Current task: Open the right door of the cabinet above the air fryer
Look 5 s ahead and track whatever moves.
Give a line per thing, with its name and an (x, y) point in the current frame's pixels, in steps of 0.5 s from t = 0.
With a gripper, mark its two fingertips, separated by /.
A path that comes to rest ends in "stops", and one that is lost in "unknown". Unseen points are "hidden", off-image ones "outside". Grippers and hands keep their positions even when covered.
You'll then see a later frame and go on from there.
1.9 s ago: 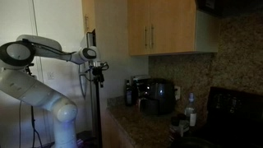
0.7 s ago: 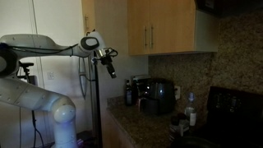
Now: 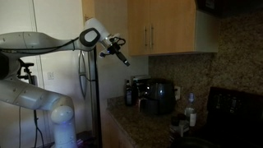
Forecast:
gripper: (129, 65)/(126, 64) (133, 62)/(130, 59) (137, 48)/(131, 44) (136, 44)/(128, 41) (142, 38)/(134, 37) (146, 41)/(139, 40) (150, 39)/(144, 39) (152, 38)/(149, 38) (151, 38)/(151, 38) (152, 35)/(151, 35) (148, 31)/(147, 32)

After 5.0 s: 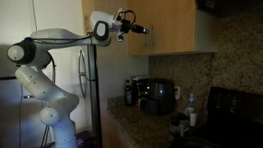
gripper: (148, 31)/(147, 32) (139, 33)/(134, 32) (138, 36)/(133, 36) (141, 38)/(135, 38) (145, 44)/(141, 44) (149, 43)/(146, 41) (153, 40)/(149, 38) (153, 40)/(149, 38) (155, 43)/(152, 41) (154, 41)/(152, 41) (153, 40)/(153, 40)

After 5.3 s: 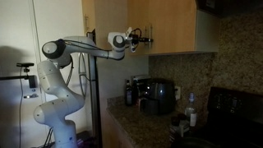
wooden cabinet door with metal handle: (172, 26) (170, 26) (169, 26) (168, 26) (166, 26) (163, 26) (161, 26) stops
gripper: (152, 40)/(152, 40) (149, 39)/(149, 39) (146, 39)/(146, 39) (144, 39)/(144, 39) (144, 38)/(143, 38) (138, 36)/(138, 36) (134, 34)/(134, 34) (130, 30)/(130, 30) (123, 34)/(123, 34) (119, 67)/(123, 67) (113, 69)/(116, 68)

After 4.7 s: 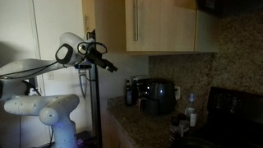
gripper: (114, 70)/(117, 70) (115, 64)/(118, 64) (124, 38)/(128, 38) (150, 23)/(154, 23) (189, 41)/(181, 43) (191, 19)/(183, 28) outside outside outside outside outside

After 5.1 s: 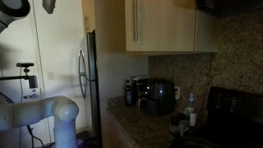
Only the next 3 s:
gripper: outside (103, 2)/(97, 11) (111, 7)/(104, 15) outside/(106, 6) (124, 7)/(117, 13) (132, 6)/(126, 13) (142, 6)/(136, 13)

